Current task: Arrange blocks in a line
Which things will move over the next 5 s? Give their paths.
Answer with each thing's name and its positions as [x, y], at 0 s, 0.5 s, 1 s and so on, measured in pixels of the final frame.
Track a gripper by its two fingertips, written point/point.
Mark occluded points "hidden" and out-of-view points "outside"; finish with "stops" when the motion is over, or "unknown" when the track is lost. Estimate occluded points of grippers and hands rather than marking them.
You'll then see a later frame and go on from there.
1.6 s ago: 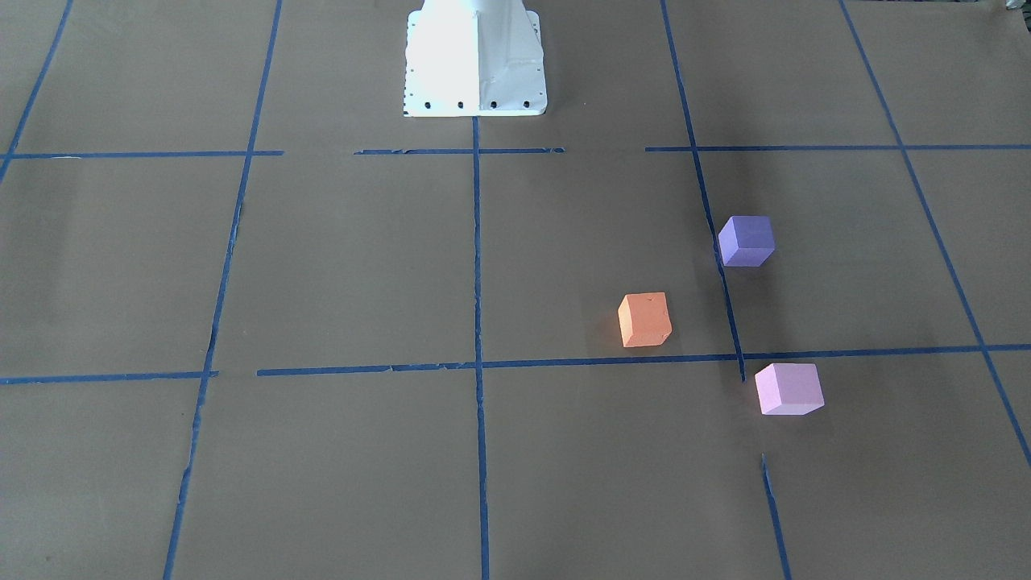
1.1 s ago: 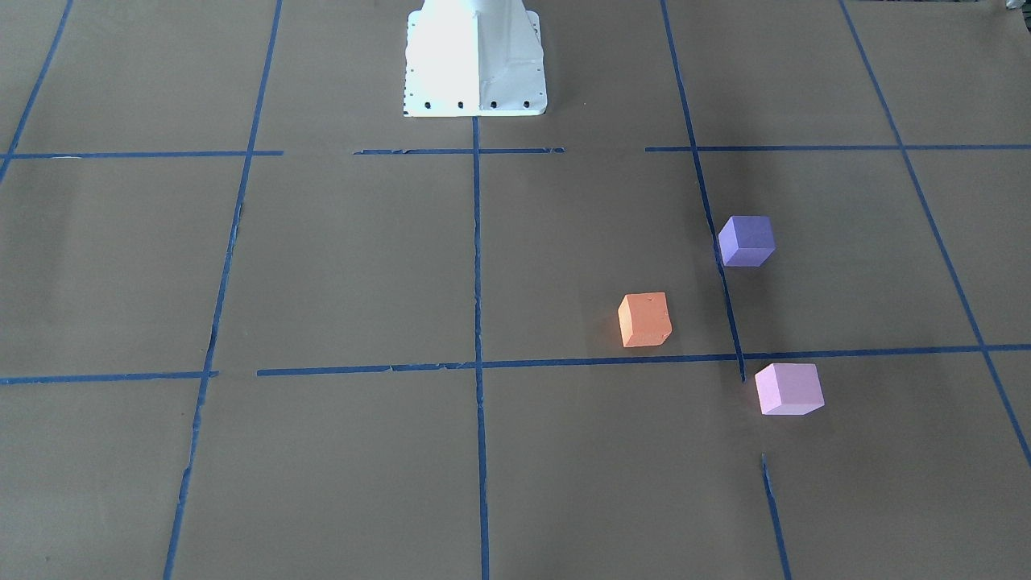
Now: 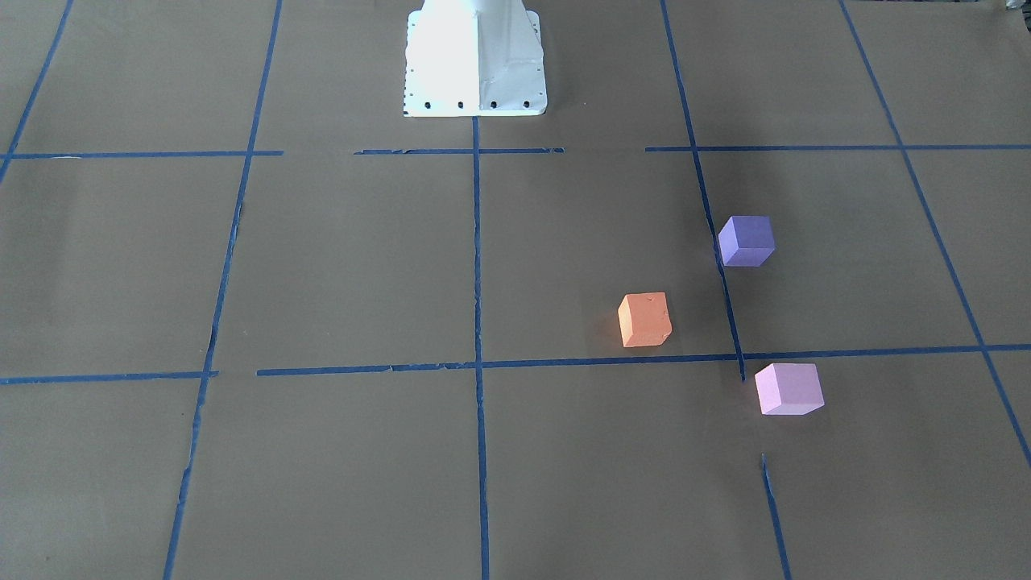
robot's left gripper: outside outside/[975, 235] [828, 273]/[768, 259] [733, 270]/[674, 259] [695, 280]/[637, 269] [681, 291]/[624, 286] [679, 302]/[622, 300] [683, 312]/[626, 311] [671, 319]/[616, 318] [657, 317]/[604, 315] [658, 323]/[615, 321]

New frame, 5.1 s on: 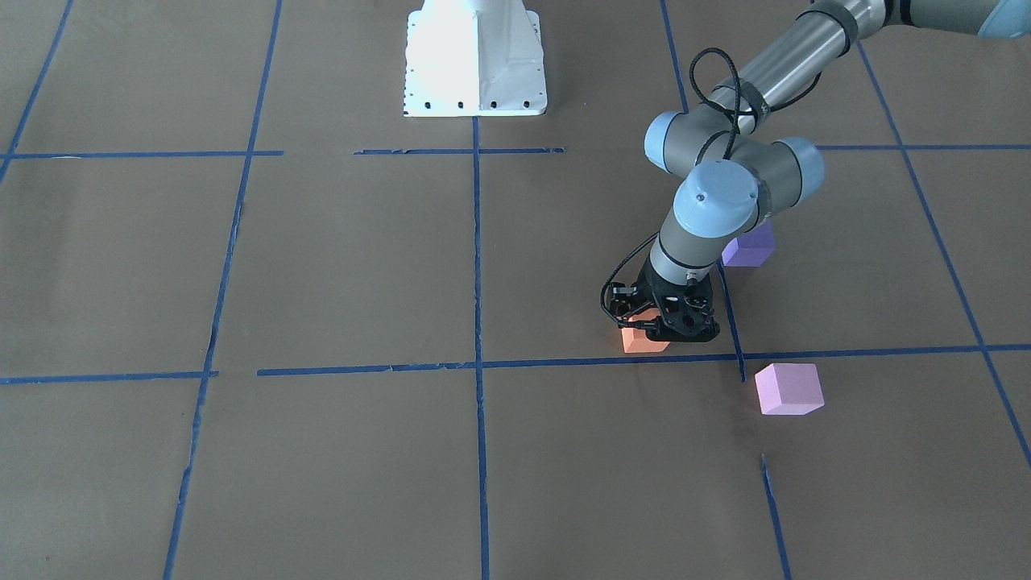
orange block: [646, 325] [684, 321] [722, 317] [760, 312] [799, 305] [786, 310] [777, 313] stops
robot's left gripper: [659, 325]/[619, 324] [663, 332]/[629, 331] [679, 331]/[647, 331] [773, 313]/[738, 310] [811, 306]/[778, 304] [799, 314]/[768, 311] [784, 316]/[754, 314] stops

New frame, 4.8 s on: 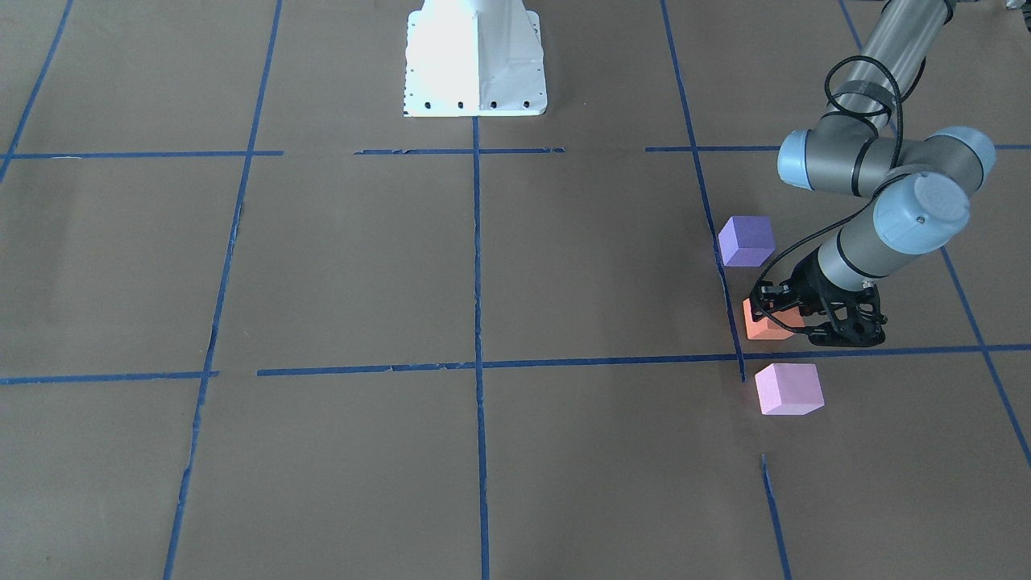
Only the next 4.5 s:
robot's left gripper: [784, 319]/[753, 318] [787, 319]/[749, 317] [797, 315]/[744, 310] [841, 296]/[783, 291] [958, 299]/[893, 287] outside outside outside outside outside

